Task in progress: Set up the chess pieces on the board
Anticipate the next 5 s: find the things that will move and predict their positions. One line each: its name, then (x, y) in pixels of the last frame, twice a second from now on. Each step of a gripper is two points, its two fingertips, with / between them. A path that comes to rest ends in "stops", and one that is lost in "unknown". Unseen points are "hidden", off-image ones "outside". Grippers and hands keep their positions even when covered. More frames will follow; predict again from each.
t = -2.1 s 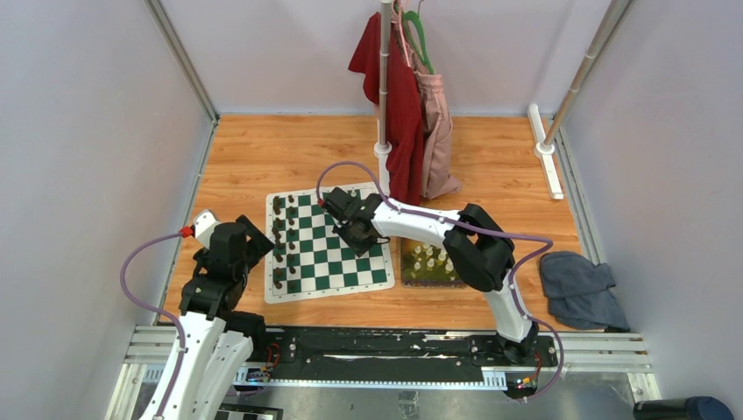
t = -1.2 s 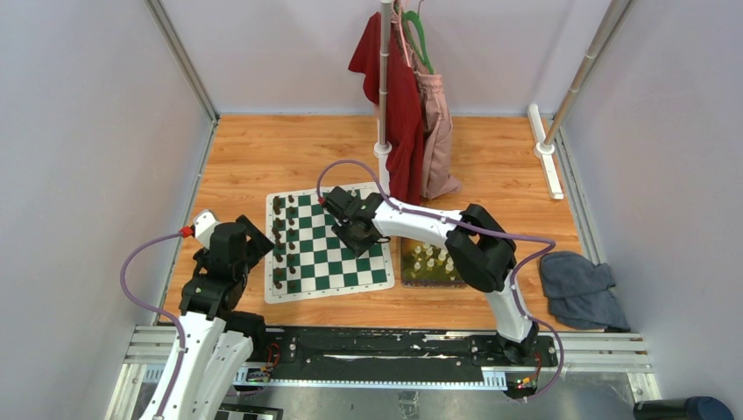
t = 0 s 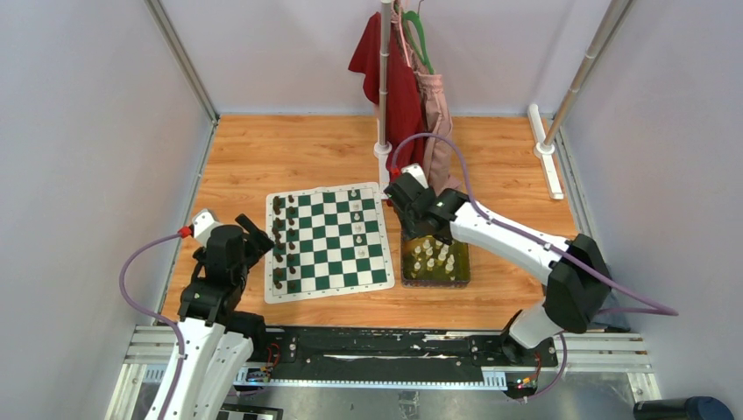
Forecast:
robot's right gripper: (414, 228)/(431, 222) (424, 233)/(437, 229) (423, 234)/(432, 233) (424, 236)/(431, 235) (424, 239)/(429, 238) (426, 241)/(428, 240) (428, 239)/(430, 238) (428, 231)/(430, 231) (416, 226)/(418, 225) (398, 222)/(400, 221) (379, 217)/(381, 216)

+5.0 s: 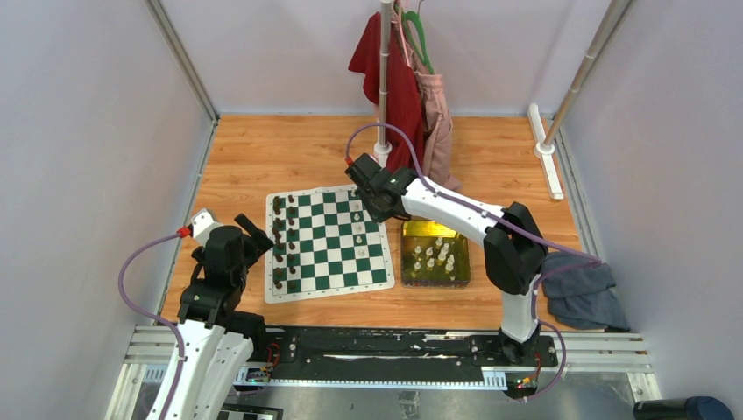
robot's right gripper: (380, 217)/(382, 216) (373, 223)/(375, 222) (372, 224)/(374, 223) (371, 221)/(373, 220) (369, 211)/(371, 210) (368, 211)/(370, 210) (368, 211)/(370, 210) (366, 212)/(373, 208) (371, 201)/(379, 197) (408, 238)/(417, 235) (411, 245)/(419, 241)

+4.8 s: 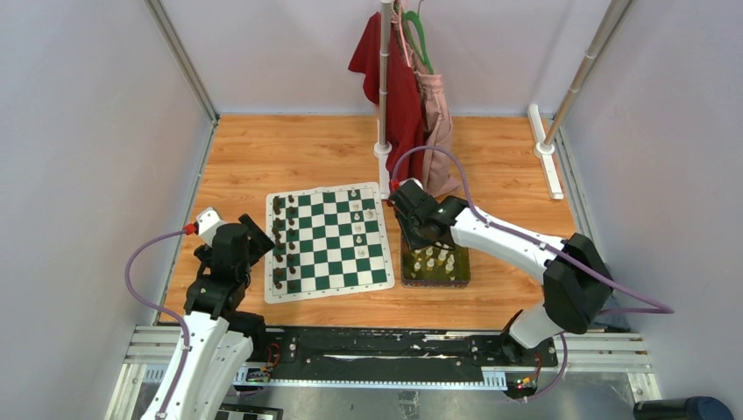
robot's right gripper: (412, 244)/(420, 240) (414, 246)/(422, 243) (413, 245)/(421, 242) (415, 246)/(422, 244) (416, 246)/(419, 245) (418, 247)/(418, 246) (417, 245)/(418, 245) (417, 240)/(418, 240) (400, 240)/(401, 239) (383, 254)/(384, 253) (371, 255)/(372, 254)

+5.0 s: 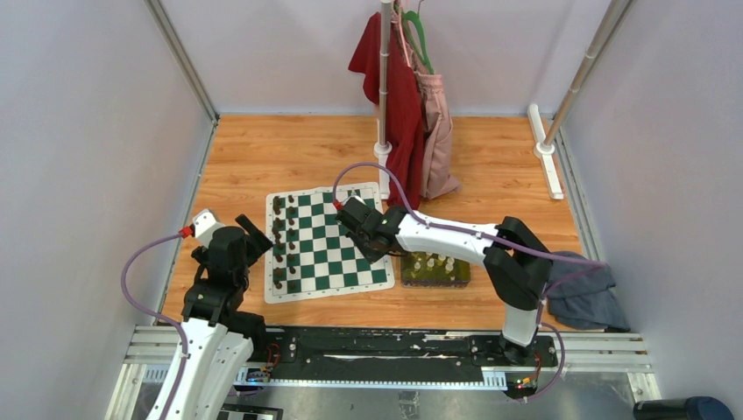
robot's right gripper: (372, 255)/(373, 254) (367, 260)/(368, 259) (364, 262)/(365, 261) (363, 263)/(364, 262) (362, 262)/(362, 262) (360, 264)/(364, 260) (358, 267)/(366, 260) (364, 252)/(373, 244) (399, 250)/(410, 244) (415, 251)/(426, 247) (413, 256)/(421, 252)

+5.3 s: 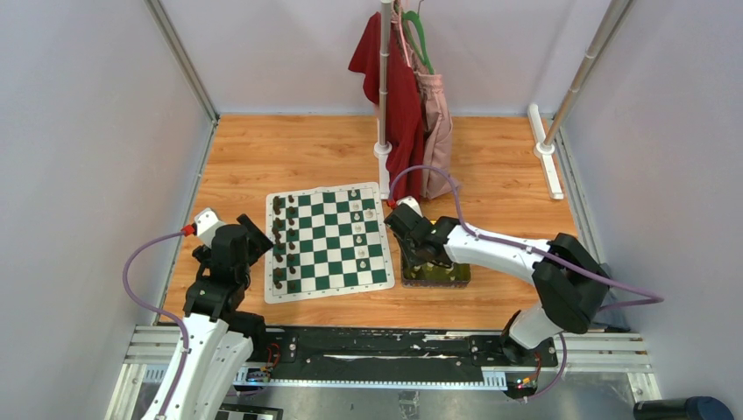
robot's right gripper: (412, 258)/(420, 254) (413, 261)/(421, 258) (414, 262)/(420, 260) (416, 262)/(418, 261) (413, 257)/(415, 257) (412, 247)/(413, 246) (399, 246)/(401, 246) (385, 263)/(386, 263) (373, 269)/(374, 268) (368, 274)/(369, 273) (364, 275)/(366, 274)

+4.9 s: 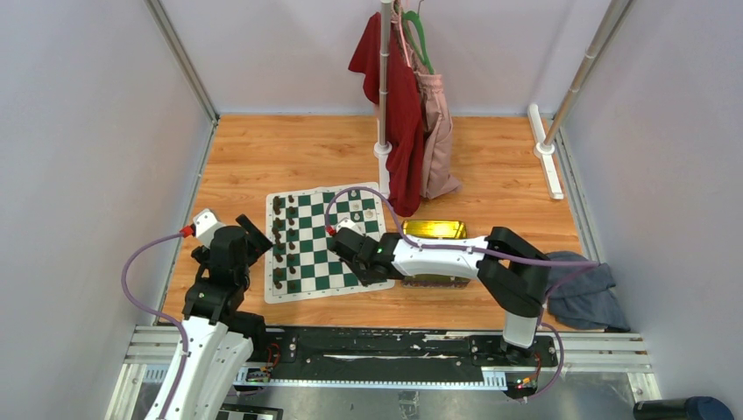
robot's right gripper: (365, 275)/(366, 274) (363, 275)/(364, 274) (360, 274)/(361, 273) (359, 274)/(360, 273) (359, 274)/(360, 273) (360, 274)/(361, 273) (358, 276)/(363, 272) (359, 277)/(366, 271) (365, 256)/(373, 250) (414, 240)/(424, 236) (428, 244)/(438, 241)

